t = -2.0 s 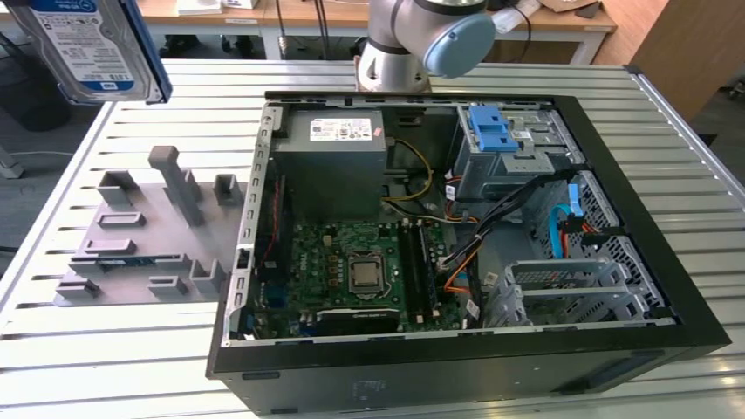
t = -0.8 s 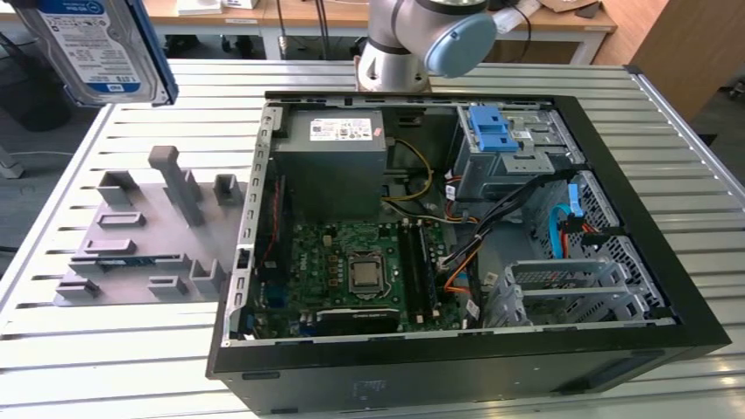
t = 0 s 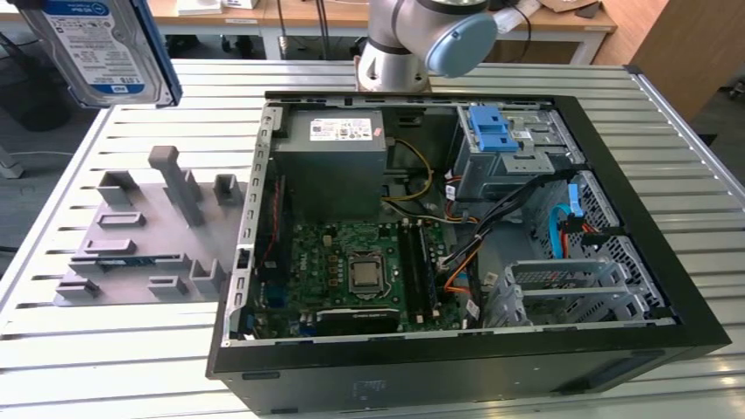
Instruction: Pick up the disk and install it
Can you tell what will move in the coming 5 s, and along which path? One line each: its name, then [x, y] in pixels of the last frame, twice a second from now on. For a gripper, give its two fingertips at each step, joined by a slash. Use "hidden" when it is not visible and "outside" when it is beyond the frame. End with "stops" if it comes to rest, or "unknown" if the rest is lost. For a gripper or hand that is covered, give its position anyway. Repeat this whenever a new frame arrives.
hard disk in blue caddy: [104, 43] [107, 44] [109, 45] [112, 46] [115, 46] [118, 47] [120, 48] [123, 48] [125, 49] stops
gripper: outside/[39, 13] outside/[42, 14] [59, 1]/[46, 14] [62, 2]/[49, 15] [65, 2]/[52, 16] [68, 3]/[55, 17] [71, 4]/[59, 18] [74, 5]/[62, 19] [77, 6]/[65, 20] stops

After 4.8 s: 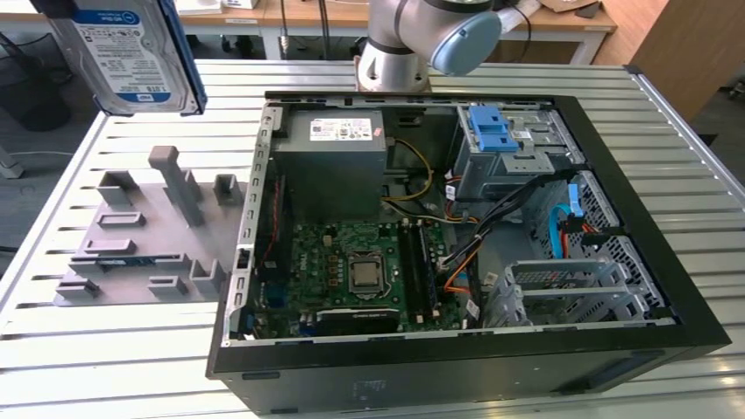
hard disk in blue caddy: [129, 50] [129, 50] [131, 51] [134, 51] [137, 52] [140, 53] [143, 54] [147, 54] [149, 54] stops
gripper: [81, 7]/[69, 21] [82, 7]/[69, 22] [83, 7]/[71, 22] [86, 8]/[74, 22] [90, 8]/[78, 23] [93, 9]/[82, 23] [97, 10]/[85, 24] [100, 11]/[88, 25] [103, 11]/[92, 26] [106, 12]/[95, 27] [109, 13]/[98, 27]

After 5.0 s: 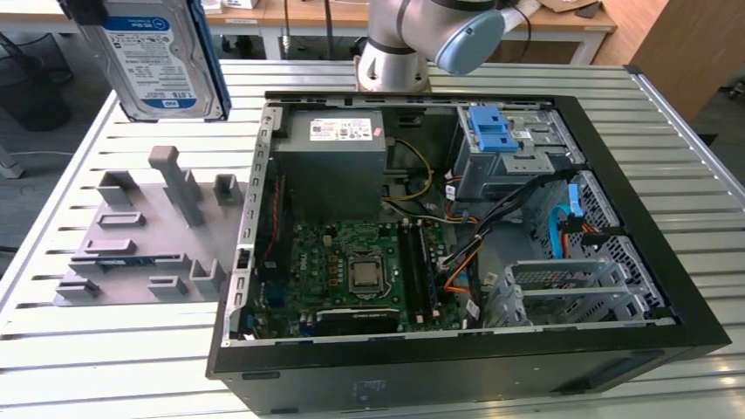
hard disk in blue caddy: [155, 56] [158, 57] [161, 57] [165, 58] [168, 59] [172, 60] [176, 61] [180, 62] [183, 63] [187, 64] [191, 64]
gripper: [109, 13]/[98, 27] [113, 14]/[102, 28] [116, 15]/[105, 30] [119, 16]/[109, 30] [123, 17]/[113, 32] [127, 18]/[117, 33] [131, 19]/[121, 34] [135, 20]/[125, 35] [139, 21]/[129, 36] [142, 22]/[133, 37] [146, 23]/[137, 38]

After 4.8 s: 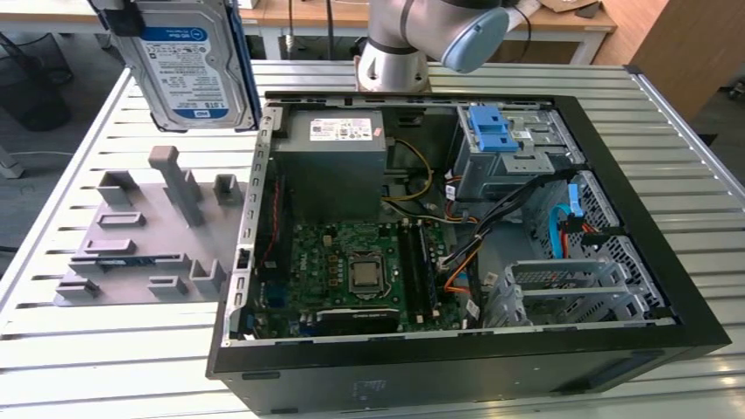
hard disk in blue caddy: [190, 64] [193, 65] [197, 65] [201, 66] [205, 67] [209, 68] [214, 69] [215, 69] stops
gripper: [145, 22]/[135, 38] [148, 23]/[139, 39] [152, 24]/[143, 40] [156, 26]/[147, 41] [161, 26]/[152, 42] [167, 27]/[158, 43] [171, 28]/[163, 44] [172, 28]/[164, 44] [174, 28]/[166, 44] stops

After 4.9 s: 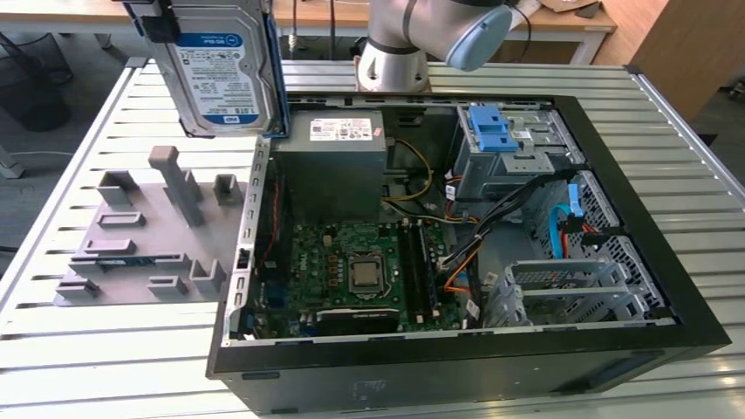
hard disk in blue caddy: [220, 69] [222, 69] [225, 69] [227, 69] [231, 69] [235, 69] [240, 70] [242, 70] [246, 71] [250, 71] [254, 71]
gripper: [178, 28]/[170, 44] [181, 28]/[173, 44] [183, 28]/[176, 44] [186, 28]/[179, 44] [191, 28]/[183, 44] [195, 28]/[188, 44] [199, 29]/[193, 44] [202, 29]/[196, 45] [206, 29]/[200, 45] [210, 30]/[204, 46] [215, 31]/[209, 47]

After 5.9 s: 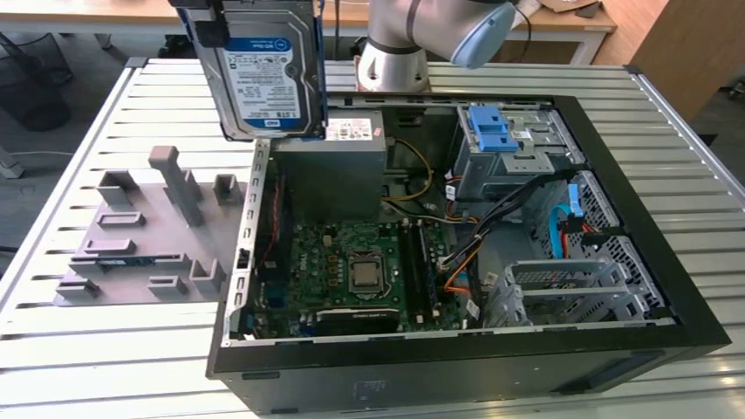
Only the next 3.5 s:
hard disk in blue caddy: [262, 72] [267, 73] [272, 74] [278, 74] [284, 76] [289, 77] [294, 77] [298, 78]
gripper: [225, 32]/[219, 48] [230, 33]/[225, 49] [236, 34]/[231, 50] [242, 35]/[237, 51] [248, 36]/[244, 52] [253, 37]/[249, 53] [258, 38]/[255, 54] [263, 39]/[260, 56]

